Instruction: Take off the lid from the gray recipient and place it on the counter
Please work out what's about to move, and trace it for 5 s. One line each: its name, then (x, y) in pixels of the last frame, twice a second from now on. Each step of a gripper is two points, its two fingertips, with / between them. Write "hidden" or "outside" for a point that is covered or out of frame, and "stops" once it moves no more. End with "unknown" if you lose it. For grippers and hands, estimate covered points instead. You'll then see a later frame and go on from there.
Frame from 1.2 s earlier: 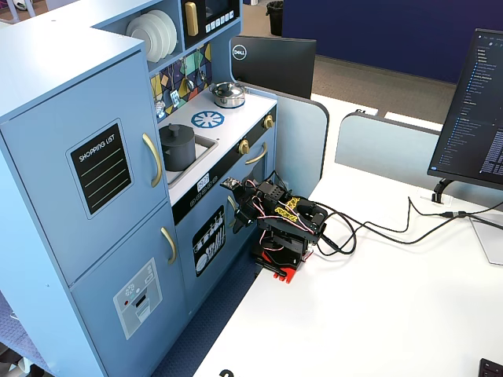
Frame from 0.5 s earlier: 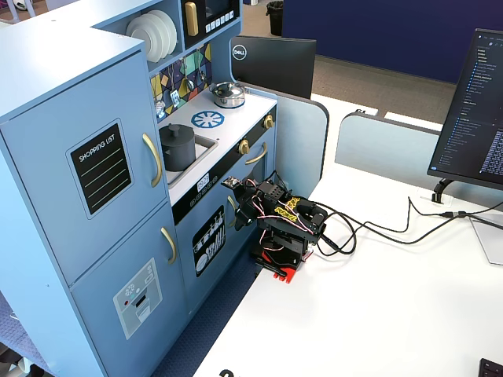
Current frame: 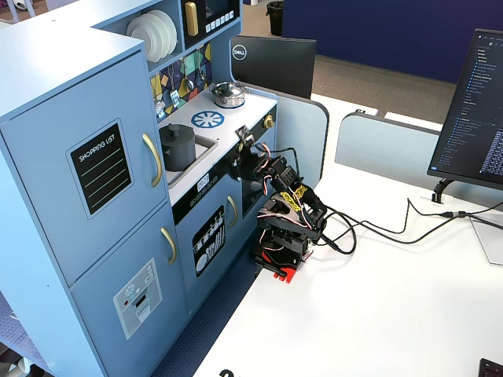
gray pot lid: (176, 134) (176, 134) (176, 134) (176, 134) (176, 134) (177, 123) (217, 106) (223, 116) (221, 124) stops
black robot gripper: (232, 176)/(235, 172) (206, 158)/(214, 152) (180, 141)/(192, 133) (167, 139)/(178, 130) (166, 136)/(171, 130) (170, 123)/(174, 118) (211, 104)/(215, 102) (217, 114)/(222, 112) (214, 123)/(219, 121) (213, 124)/(221, 121) (213, 123)/(223, 119)

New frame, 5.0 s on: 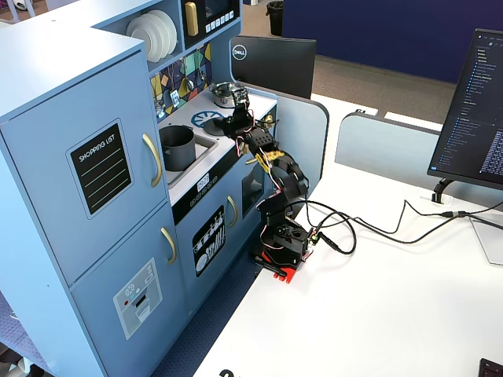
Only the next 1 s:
black robot gripper: (213, 123)/(223, 119) (227, 209)/(230, 207) (234, 232)/(237, 231)

